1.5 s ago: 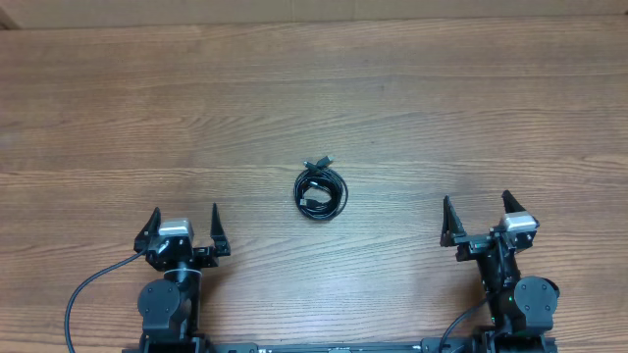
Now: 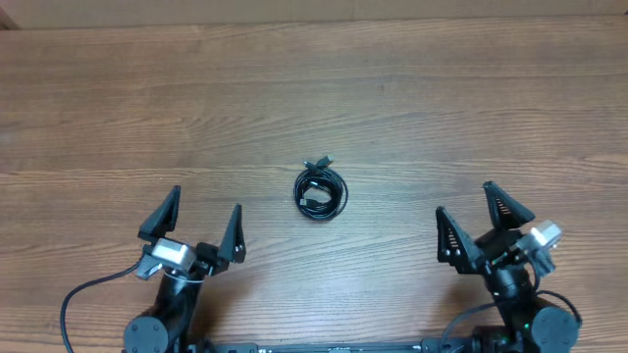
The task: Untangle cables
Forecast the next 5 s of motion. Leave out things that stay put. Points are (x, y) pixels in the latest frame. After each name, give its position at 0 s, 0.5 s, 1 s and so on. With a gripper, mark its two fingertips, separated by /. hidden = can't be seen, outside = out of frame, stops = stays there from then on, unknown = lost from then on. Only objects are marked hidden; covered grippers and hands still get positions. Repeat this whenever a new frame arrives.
short black cable: (320, 188) (320, 188) (320, 188) (320, 188) (320, 188) (320, 188) (319, 188) (317, 180) (315, 171) (308, 165) (299, 146)
long coiled black cable: (321, 193) (321, 193) (321, 193) (321, 193) (321, 193) (321, 193) (319, 193) (316, 187) (313, 183) (305, 186) (291, 166)
robot's left gripper: (181, 186)/(237, 203) (198, 161)/(252, 186) (237, 175)/(277, 171) (243, 187)/(283, 178) (244, 187)/(283, 177) (244, 187)/(283, 177) (244, 187)/(283, 177) (244, 188)/(283, 178) (257, 187)/(295, 178) (265, 181)/(302, 173) (276, 187)/(312, 177)
robot's right gripper: (442, 207)/(486, 183) (452, 160)/(506, 154) (360, 171)/(384, 179) (343, 189)/(367, 199) (330, 189)/(350, 198) (330, 199)/(343, 205) (332, 201)/(339, 203) (335, 202)/(335, 202) (314, 142)/(314, 142) (298, 121)/(298, 121) (293, 99)/(293, 99)

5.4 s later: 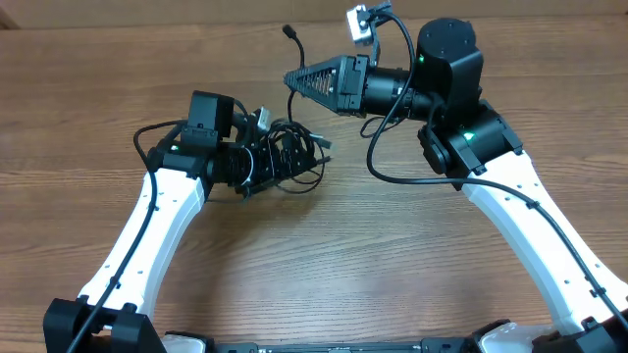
short black cable: (297, 132) (305, 133) (313, 134) (321, 135) (301, 152) (291, 157) (289, 157) (289, 153) (286, 152) (282, 152) (293, 103)
long coiled black cable: (291, 149) (284, 129) (276, 110) (269, 90) (274, 122) (224, 159) (209, 175) (213, 187) (215, 192) stops
robot's left gripper: (282, 178)/(315, 162) (261, 155)/(261, 155) (267, 121)/(268, 121) (280, 112)/(280, 112) (292, 138)/(292, 138) (221, 147)/(221, 147) (211, 173)/(211, 173) (220, 187)/(226, 184) (209, 194)/(238, 180) (206, 194)/(239, 179) (197, 186)/(228, 173)
robot's right gripper: (290, 80)/(290, 80) (308, 69)/(308, 69) (404, 57)/(404, 57) (419, 83)/(427, 92) (391, 84)/(406, 98) (366, 94)/(391, 107) (300, 125)/(328, 130) (281, 148)/(308, 149) (280, 149)/(307, 149) (276, 157)/(282, 157) (292, 101)/(292, 101)

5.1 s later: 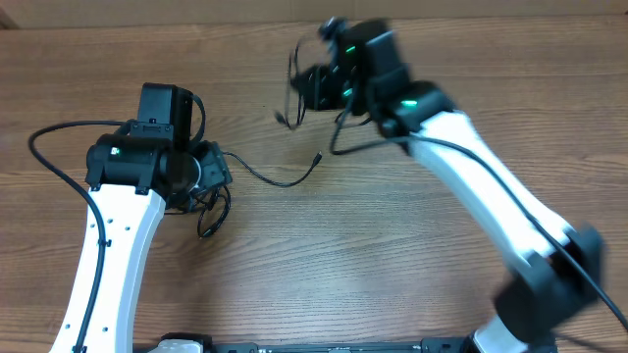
short black cable: (296, 90) (341, 59) (345, 59) (345, 58) (341, 54) (341, 55) (347, 63) (341, 61) (335, 87) (328, 113) (322, 139)
long coiled black cable: (215, 192) (215, 192) (217, 192) (244, 187) (289, 187) (307, 186) stops
robot's left gripper: (184, 188)/(219, 172) (139, 196)/(188, 178) (168, 191)/(213, 184) (231, 189)/(232, 189) (286, 181)/(319, 178) (249, 125)/(289, 117) (285, 97)/(308, 84) (289, 102)/(307, 86) (295, 105)/(310, 82) (302, 90)/(303, 88) (261, 89)/(262, 88)
robot's right gripper: (298, 77)/(298, 77) (344, 55)/(344, 55) (345, 59)/(345, 59) (344, 59)/(344, 59) (340, 51)/(340, 51) (345, 48)/(345, 48) (340, 50)/(340, 50) (335, 45)/(335, 45) (336, 34)/(336, 34) (336, 44)/(336, 44) (386, 52)/(405, 63)

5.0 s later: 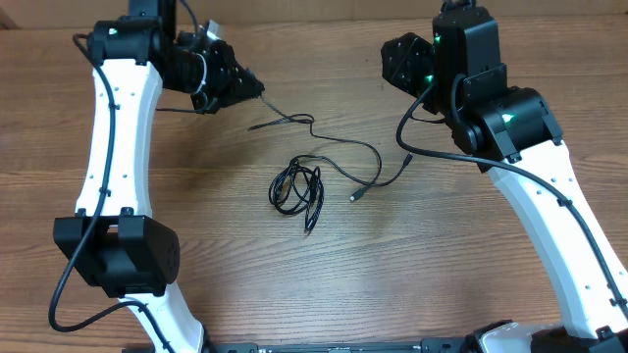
short black cable: (322, 139) (335, 100) (348, 92) (359, 52) (334, 76) (345, 85) (357, 93) (375, 93) (379, 97) stops
robot's left gripper: (261, 89)/(262, 88) (280, 12)/(281, 12) (317, 11)/(317, 11) (309, 10)/(309, 9) (302, 10)/(303, 9) (319, 16)/(319, 16) (328, 22)/(328, 22) (330, 26)/(330, 26) (277, 77)/(294, 59) (223, 106)/(268, 78) (221, 109)/(266, 82)
robot's right gripper: (386, 52)/(405, 63) (338, 62)/(383, 68) (329, 69)/(366, 58) (426, 48)/(439, 52) (359, 58)/(389, 62) (327, 74)/(370, 62) (362, 17)/(418, 14) (421, 4)/(479, 19) (387, 58)/(437, 64) (397, 104)/(432, 116) (388, 118)/(408, 124)

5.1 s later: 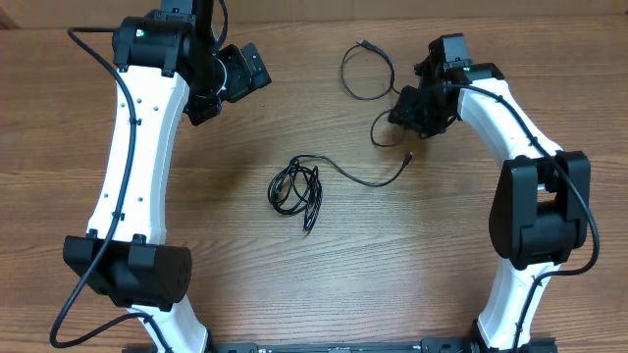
short black cable: (379, 97) (367, 83) (363, 22) (360, 26) (358, 30) (355, 34) (342, 47) (320, 57) (275, 12) (144, 85) (140, 120)
robot's left gripper: (221, 110)/(266, 82) (221, 112)/(266, 84) (263, 92)/(304, 71) (291, 78)/(321, 59) (286, 71)/(304, 28) (303, 89)/(318, 62) (265, 96)/(267, 94) (219, 92)/(219, 92) (120, 26)/(121, 26) (62, 49)/(62, 49) (34, 125)/(61, 86)
robot's right gripper: (395, 119)/(400, 121) (374, 64)/(374, 64) outside outside (376, 18)/(376, 18) outside outside (445, 8)/(445, 8) outside/(447, 4) (406, 12)/(457, 28) (399, 19)/(449, 36)

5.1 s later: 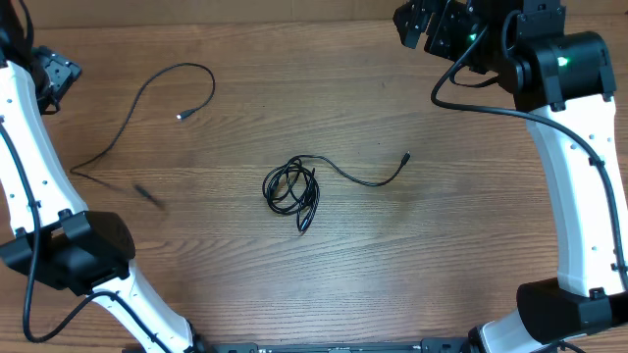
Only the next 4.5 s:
short black cable: (139, 127) (139, 133) (139, 133) (139, 133) (137, 131) (111, 106) (91, 60) (175, 48) (144, 66) (120, 76)
robot's left gripper: (35, 126)/(66, 85) (72, 141)/(114, 115) (90, 124)/(129, 107) (116, 119)/(148, 109) (129, 117)/(129, 117) (72, 36)/(73, 36) outside outside outside (42, 93)/(86, 75)
robot's right gripper: (399, 19)/(449, 36) (399, 22)/(449, 38) (399, 23)/(449, 39) (387, 30)/(435, 45) (385, 29)/(433, 42) (386, 35)/(433, 49) (386, 37)/(433, 51) (386, 42)/(434, 56) (386, 45)/(434, 58) (387, 48)/(435, 61)

